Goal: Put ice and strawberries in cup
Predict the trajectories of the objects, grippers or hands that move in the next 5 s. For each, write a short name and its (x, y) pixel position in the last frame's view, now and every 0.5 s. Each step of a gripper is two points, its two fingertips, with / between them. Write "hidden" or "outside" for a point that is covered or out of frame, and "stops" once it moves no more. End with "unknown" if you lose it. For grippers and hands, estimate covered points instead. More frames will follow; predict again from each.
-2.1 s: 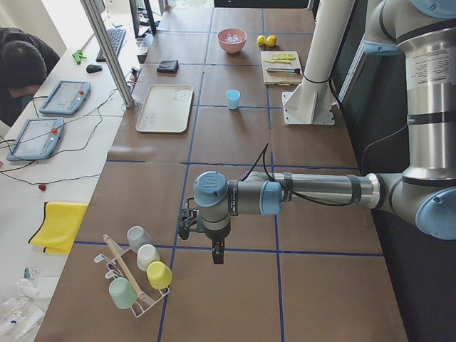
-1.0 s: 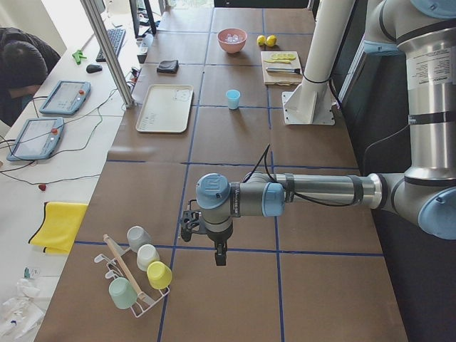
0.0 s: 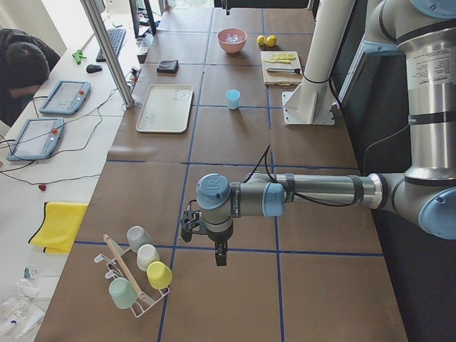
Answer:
clear ice cube: (237, 37) (237, 37) (237, 37) (237, 37) (237, 37) (237, 37) (236, 35) (234, 28) (232, 21) (227, 26) (222, 36)
robot's right gripper: (227, 13)/(224, 7) (233, 26)/(228, 20) (236, 32)/(231, 26) (238, 35)/(233, 29) (239, 37)/(233, 31) (238, 37)/(233, 32) (237, 37)/(235, 35) (236, 34)/(234, 33) (233, 21)/(231, 20) (223, 18)/(222, 16) (217, 30)/(216, 29)

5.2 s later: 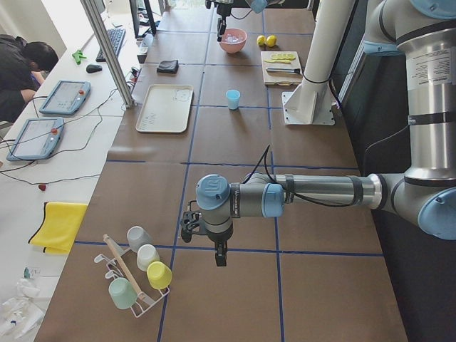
clear ice cube: (219, 40) (228, 57) (230, 72) (232, 88) (233, 90) (234, 90) hidden hidden hidden hidden hidden
robot's right gripper: (219, 42)/(218, 40) (228, 59)/(227, 57) (230, 78)/(230, 76) (232, 87)/(231, 84) (233, 89)/(232, 86) (233, 89)/(232, 86) (233, 90)/(232, 83) (234, 90)/(232, 80) (234, 88)/(232, 78) (231, 64)/(227, 55) (230, 44)/(225, 36)

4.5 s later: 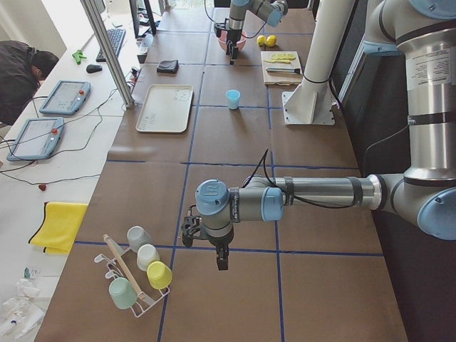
robot's right gripper: (230, 62)/(227, 53) (230, 44)/(225, 35) (231, 39)/(225, 31) (231, 33)/(225, 26) (232, 31)/(227, 24) (229, 35)/(224, 28) (228, 34)/(228, 27) (229, 32)/(235, 27) (228, 36)/(234, 31) (228, 39)/(234, 34) (229, 40)/(234, 35)

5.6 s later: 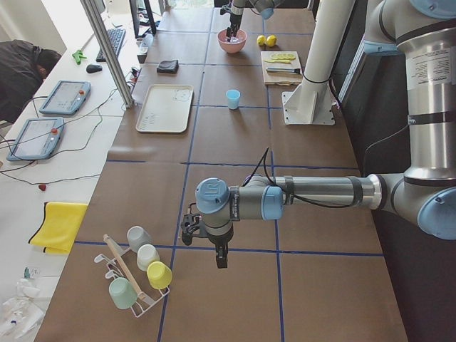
clear ice cube: (231, 40) (231, 40) (231, 40) (231, 39) (230, 37) (230, 36) (231, 34) (230, 34) (229, 43) (228, 57) (229, 74)
robot's right gripper: (229, 40)/(234, 35) (229, 40)/(234, 36) (230, 40)/(233, 38) (230, 39)/(232, 38) (230, 36)/(231, 35) (230, 32)/(231, 30) (231, 32)/(230, 30) (230, 33)/(229, 32) (223, 35)/(222, 33) (226, 54)/(225, 52) (228, 75)/(227, 73)

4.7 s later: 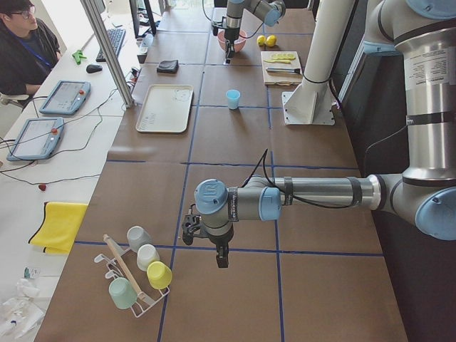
clear ice cube: (228, 62) (229, 80) (231, 85) (233, 89) (234, 91) hidden hidden hidden hidden hidden hidden
robot's right gripper: (227, 61)/(226, 59) (228, 80)/(228, 78) (232, 88)/(232, 85) (233, 89)/(233, 86) (233, 90)/(232, 82) (231, 86)/(229, 75) (224, 61)/(220, 52) (221, 40)/(216, 32) (223, 31)/(217, 23) (227, 31)/(221, 23) (229, 31)/(223, 24)

